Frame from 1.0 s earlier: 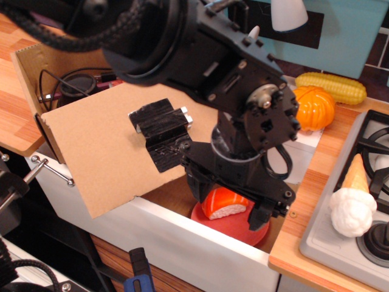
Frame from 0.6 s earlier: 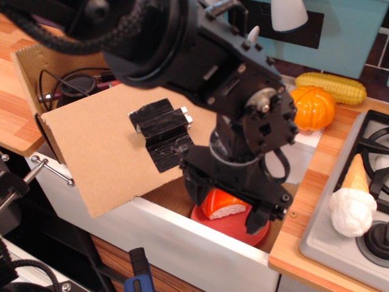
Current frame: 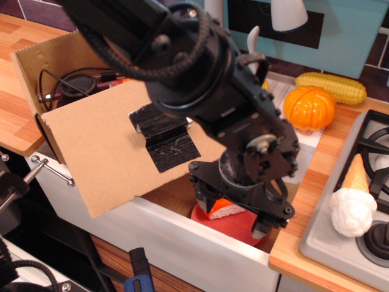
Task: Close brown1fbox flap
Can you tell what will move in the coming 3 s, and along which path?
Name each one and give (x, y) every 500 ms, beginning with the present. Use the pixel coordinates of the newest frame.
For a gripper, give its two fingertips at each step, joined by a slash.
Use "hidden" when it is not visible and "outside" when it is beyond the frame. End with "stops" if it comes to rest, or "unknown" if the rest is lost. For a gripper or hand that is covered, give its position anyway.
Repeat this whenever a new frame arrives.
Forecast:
brown cardboard box flap: (126, 139) (126, 139) (126, 139) (125, 127) (123, 103) (112, 65) (102, 47)
black robot gripper: (207, 212)/(255, 238) (208, 211)/(252, 238) (196, 198)/(235, 230) (194, 174)/(230, 212) (191, 131)/(222, 175) (162, 67)/(185, 116) (121, 30)/(140, 75)

